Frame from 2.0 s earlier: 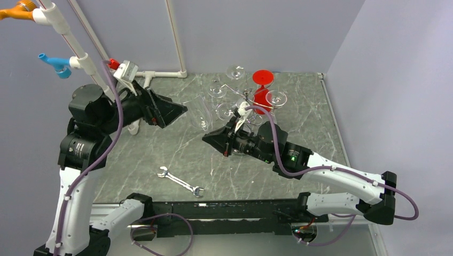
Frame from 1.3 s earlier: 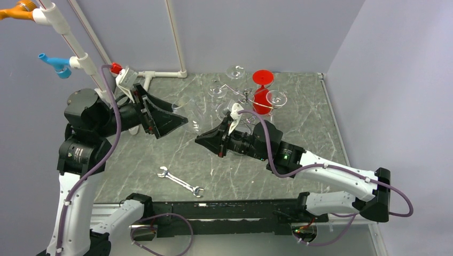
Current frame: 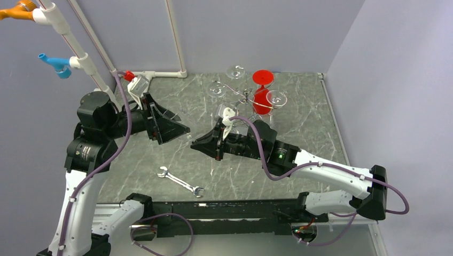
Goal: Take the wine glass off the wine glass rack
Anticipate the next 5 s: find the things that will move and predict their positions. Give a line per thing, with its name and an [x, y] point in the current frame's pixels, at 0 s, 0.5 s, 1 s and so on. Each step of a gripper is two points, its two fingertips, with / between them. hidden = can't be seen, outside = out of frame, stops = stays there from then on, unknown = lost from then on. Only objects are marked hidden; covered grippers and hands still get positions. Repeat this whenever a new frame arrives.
clear wine glass: [178, 124] [176, 125] [175, 126] [174, 127] [174, 127] [173, 125] [171, 123] [168, 115] [165, 109] [162, 103] [164, 99]
robot's left gripper: [183, 118]/[190, 128] [183, 119]/[189, 128] [182, 119]/[189, 129] [182, 121]/[189, 130] [181, 121]/[189, 128] [176, 118]/[186, 125] [169, 115]/[182, 120] [161, 108]/[177, 110] [153, 103]/[170, 104] [154, 96]/[171, 95] [156, 93]/[172, 91]
robot's right gripper: [191, 144]/[191, 143] [190, 145]/[191, 144] [189, 146]/[189, 145] [187, 147]/[188, 146] [186, 148]/[188, 141] [185, 150]/[190, 138] [195, 149]/[205, 125] [210, 145]/[223, 123] [213, 144]/[228, 124] [218, 142]/[234, 124] [217, 143]/[233, 125]

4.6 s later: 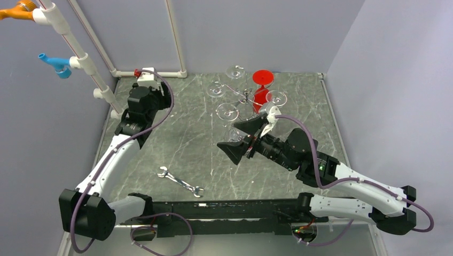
robot's right gripper: [218, 142]/[234, 124] [216, 144]/[232, 126] [212, 145]/[229, 127] [211, 145]/[228, 127] [214, 143]/[231, 126] [218, 143]/[235, 125] [223, 143]/[239, 126] [223, 142]/[239, 125] [221, 140]/[238, 126] [223, 137]/[240, 125] [216, 119]/[237, 109]

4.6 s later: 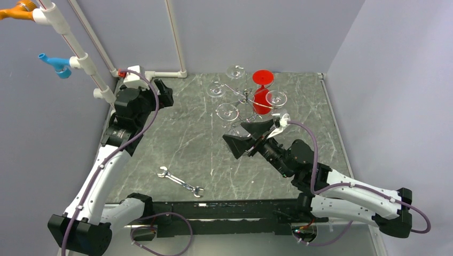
robot's right gripper: [224, 134]/[241, 123] [219, 115]/[241, 106] [243, 101]/[267, 98] [245, 98]/[265, 98] [271, 88]/[289, 93] [305, 76]/[315, 87] [296, 84]/[301, 93] [289, 87]/[293, 96] [283, 88]/[286, 96] [279, 91]/[281, 96] [278, 92]/[279, 95]

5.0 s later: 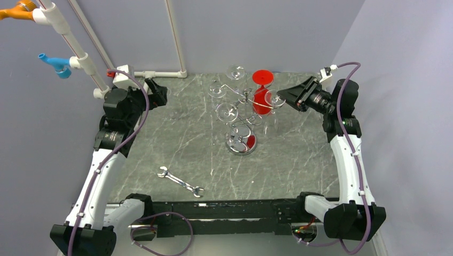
clear wine glass: [271, 116] [272, 116] [273, 115] [274, 112] [274, 111] [278, 114] [281, 114] [281, 114] [279, 115] [277, 115] [273, 115]

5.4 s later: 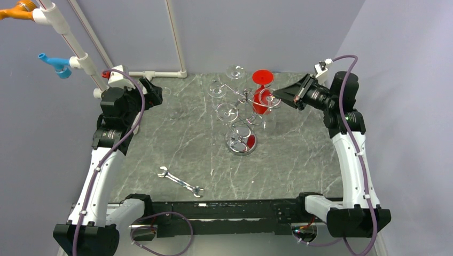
clear wine glass: [269, 115] [265, 115] [266, 114] [272, 112] [280, 110] [286, 111] [289, 114] [285, 119] [278, 124] [270, 129] [260, 134]
robot's left gripper: [139, 94]/[160, 88] [139, 94]/[160, 88] [139, 94]/[160, 88] [139, 94]/[160, 88] [139, 94]/[160, 88] [139, 94]/[160, 88] [139, 94]/[160, 88] [140, 94]/[160, 88] [140, 94]/[160, 88] [144, 90]/[164, 86] [158, 95]/[176, 95]
robot's right gripper: [273, 93]/[273, 93] [267, 93]/[267, 94] [268, 92]/[269, 92] [274, 89]/[274, 90] [282, 89]/[282, 90] [289, 91]/[290, 92] [293, 95]/[293, 96] [290, 101]/[290, 101] [283, 108]/[283, 108] [271, 116]/[272, 116] [261, 120]/[261, 121]

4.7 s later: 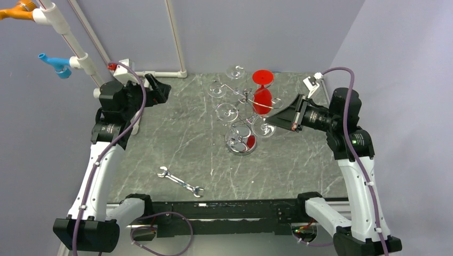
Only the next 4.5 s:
clear wine glass: [265, 132] [256, 134] [240, 137] [220, 140] [208, 138] [200, 137] [198, 138] [196, 138] stops
robot's left gripper: [150, 89]/[169, 86] [161, 97]/[178, 100] [175, 112]/[186, 121] [184, 127]/[188, 138] [189, 132]/[191, 140] [192, 137]/[194, 139] stops
robot's right gripper: [266, 119]/[266, 119] [258, 121]/[258, 121] [241, 131]/[241, 131] [217, 133]/[217, 133] [200, 127]/[200, 127] [195, 128]/[195, 127] [194, 129]/[194, 129] [192, 130]/[193, 130] [190, 131]/[190, 131] [186, 132]/[191, 129]

